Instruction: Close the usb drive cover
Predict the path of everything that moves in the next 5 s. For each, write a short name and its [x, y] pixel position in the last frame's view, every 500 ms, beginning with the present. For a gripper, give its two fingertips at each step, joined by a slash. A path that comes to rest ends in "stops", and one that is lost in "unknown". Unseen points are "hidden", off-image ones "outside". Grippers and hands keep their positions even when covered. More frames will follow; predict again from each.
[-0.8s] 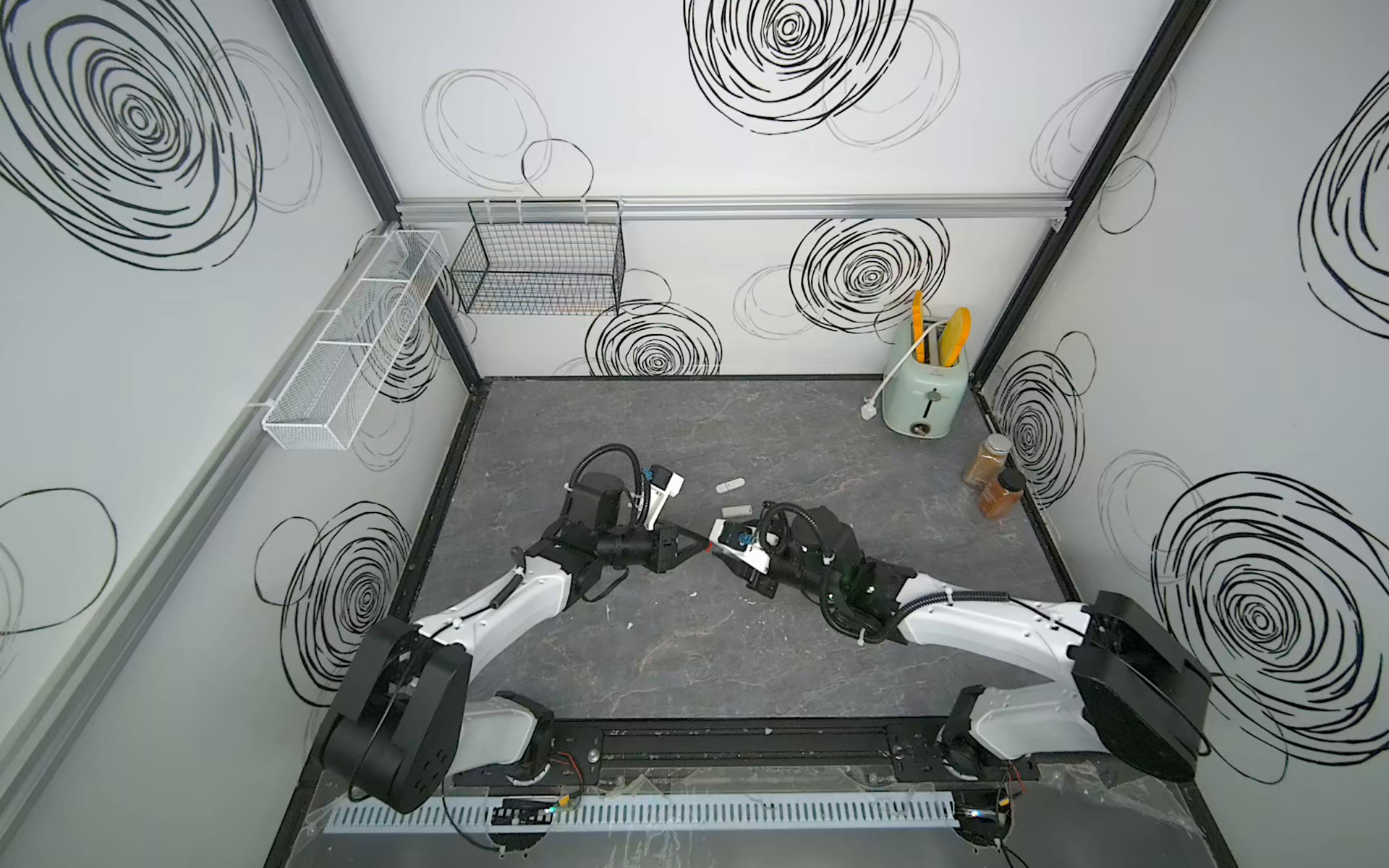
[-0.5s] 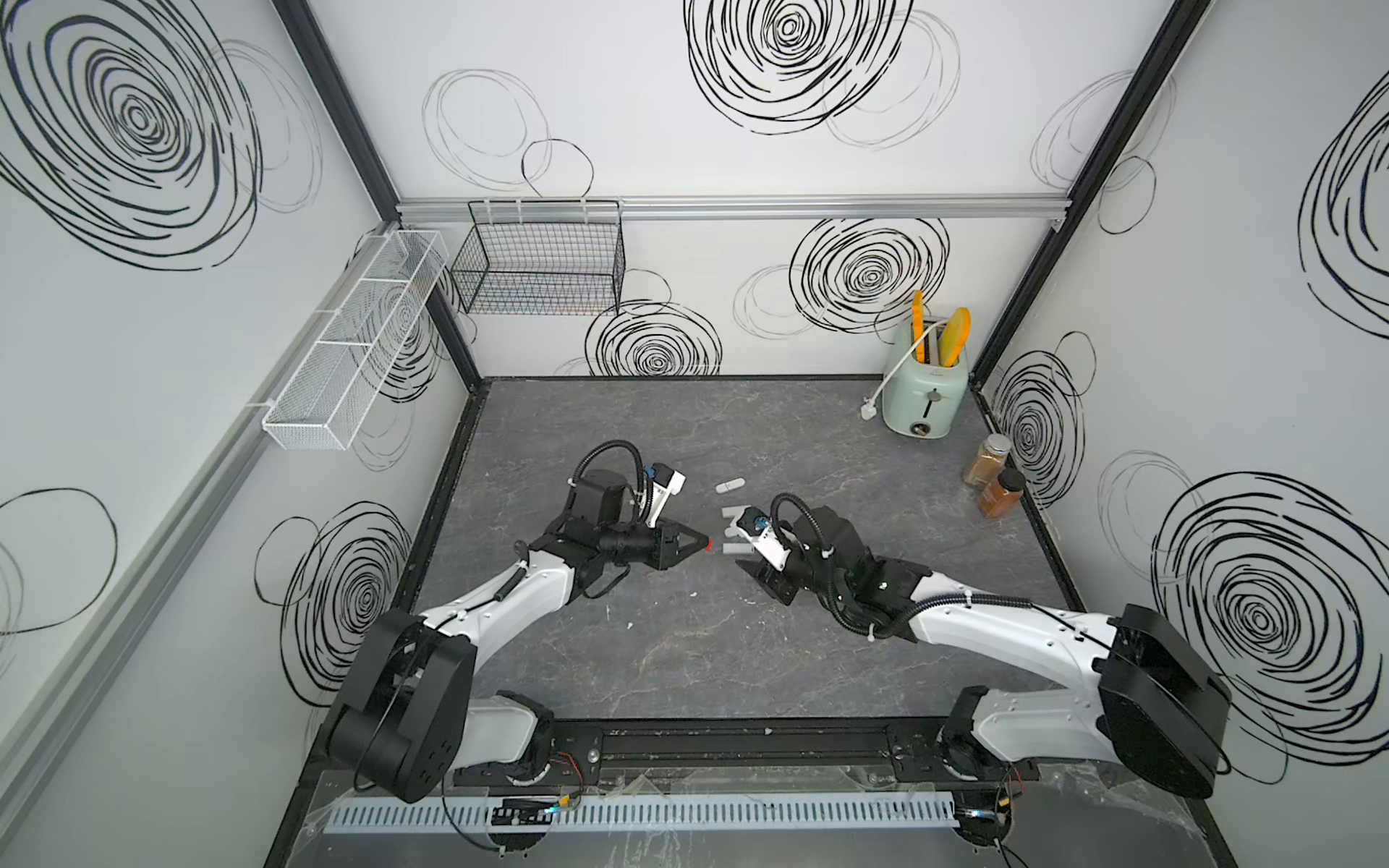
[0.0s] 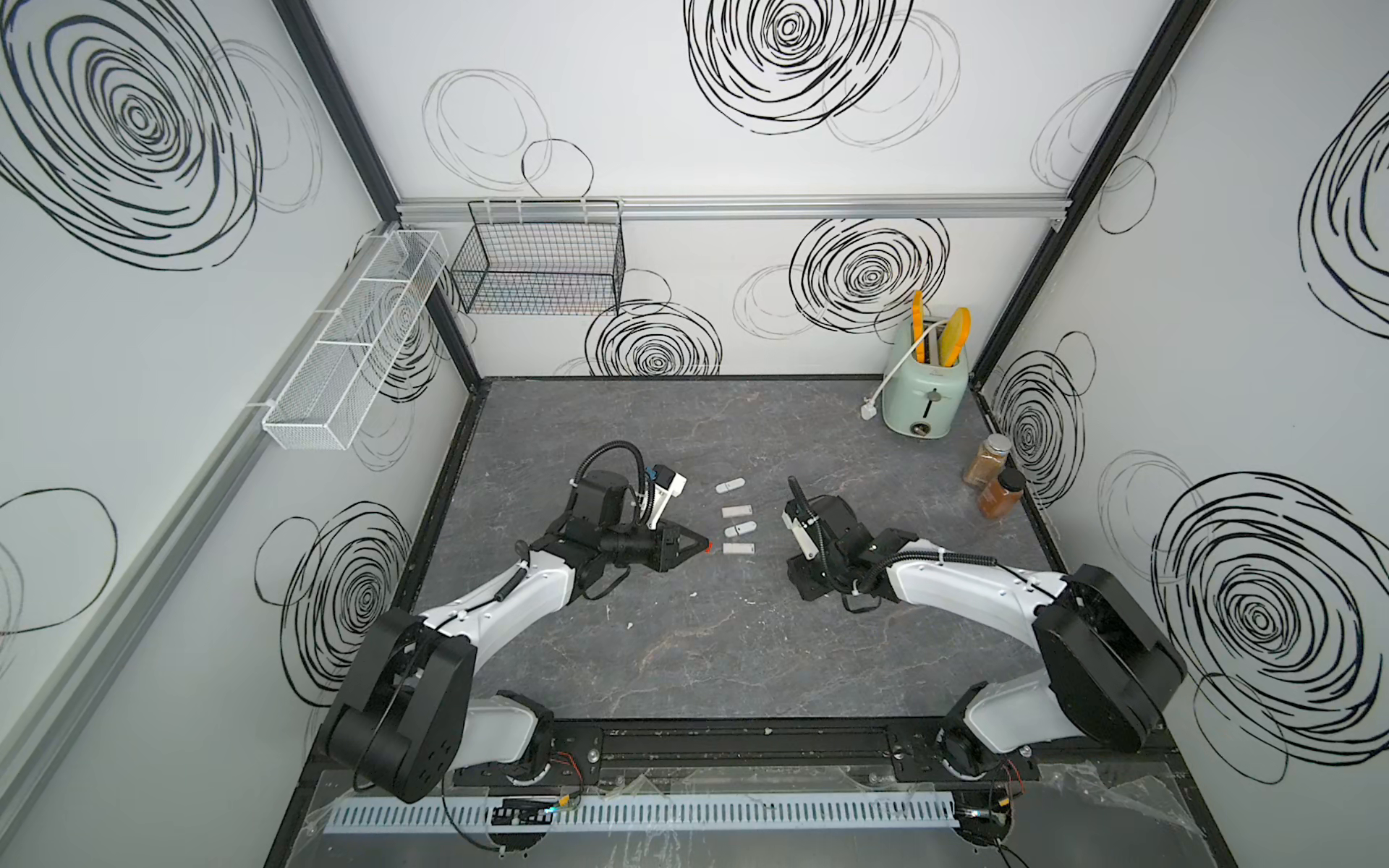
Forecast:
red usb drive: [705, 547] [705, 547] [705, 547] [709, 549] [721, 562] [729, 571] [732, 573] [733, 572] [730, 565] [727, 555] [728, 545]
left gripper: [710, 540]/[705, 547] [710, 540]/[705, 547] [710, 540]/[705, 547] [713, 542]/[709, 550] [725, 556]/[721, 564] [734, 564]/[729, 573] [736, 568]/[732, 576] [737, 568]/[733, 575] [734, 561]/[730, 567] [731, 551]/[727, 558] [727, 544]/[731, 557]
right gripper: [796, 584]/[801, 575] [798, 586]/[804, 577] [799, 584]/[805, 575] [792, 546]/[798, 539] [768, 564]/[773, 556] [744, 586]/[747, 577] [743, 585]/[745, 576] [740, 581]/[743, 572] [734, 573]/[738, 564] [731, 563]/[736, 554] [731, 553]/[736, 544]

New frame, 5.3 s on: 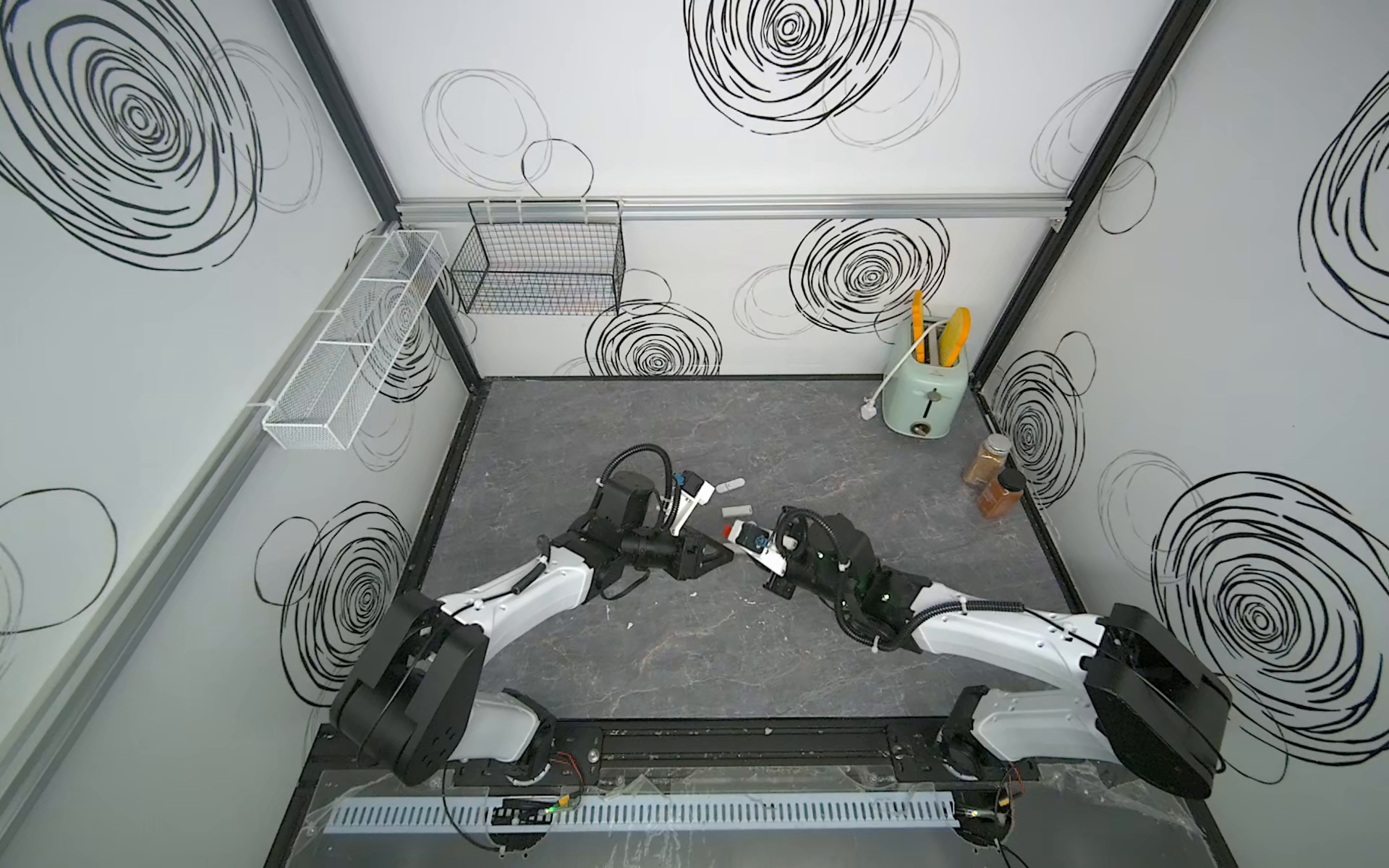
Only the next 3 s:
red usb drive: [729, 540] [755, 506] [736, 560] [735, 582] stops
left gripper: [723, 542]/[734, 558] [688, 523]/[690, 534] [652, 509]/[645, 527] [642, 504]/[636, 524] [633, 495]/[629, 516] [622, 490]/[619, 512] [614, 488]/[612, 510]
right gripper: [731, 547]/[736, 538] [757, 512]/[764, 506] [740, 564]/[744, 556] [741, 584]/[745, 575] [746, 580]/[752, 568] [796, 534]/[808, 532] [838, 497]/[853, 503]

